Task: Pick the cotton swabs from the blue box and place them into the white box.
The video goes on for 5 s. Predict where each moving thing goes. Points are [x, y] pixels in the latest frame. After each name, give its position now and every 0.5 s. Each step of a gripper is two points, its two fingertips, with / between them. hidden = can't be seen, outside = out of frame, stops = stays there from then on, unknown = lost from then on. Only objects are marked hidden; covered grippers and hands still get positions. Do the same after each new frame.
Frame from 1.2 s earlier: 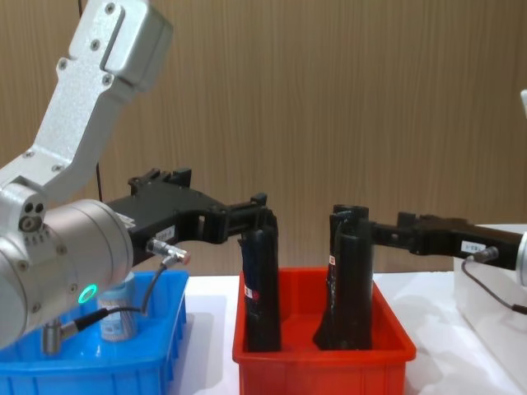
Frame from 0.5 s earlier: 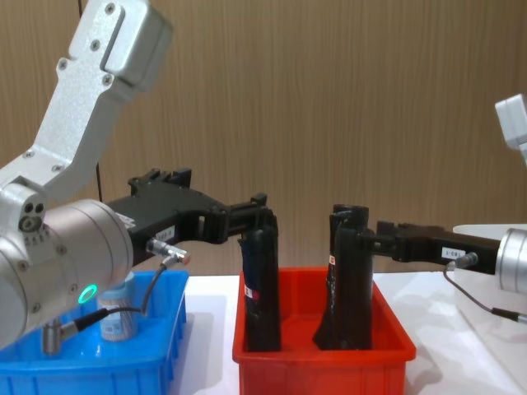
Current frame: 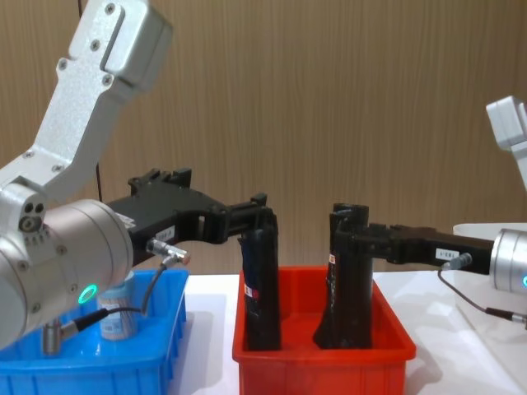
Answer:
black garbage bag roll: [349, 296] [348, 296] [344, 294] [339, 268] [360, 197] [401, 134] [465, 124] [511, 151] hidden hidden hidden
right gripper: [351, 244]/[338, 230] [348, 241]/[337, 229] [345, 236]/[339, 229] [342, 207]/[340, 200] [368, 136]/[366, 130] [412, 67]/[409, 62] [473, 55]/[467, 50] [521, 82]/[513, 77] outside outside outside

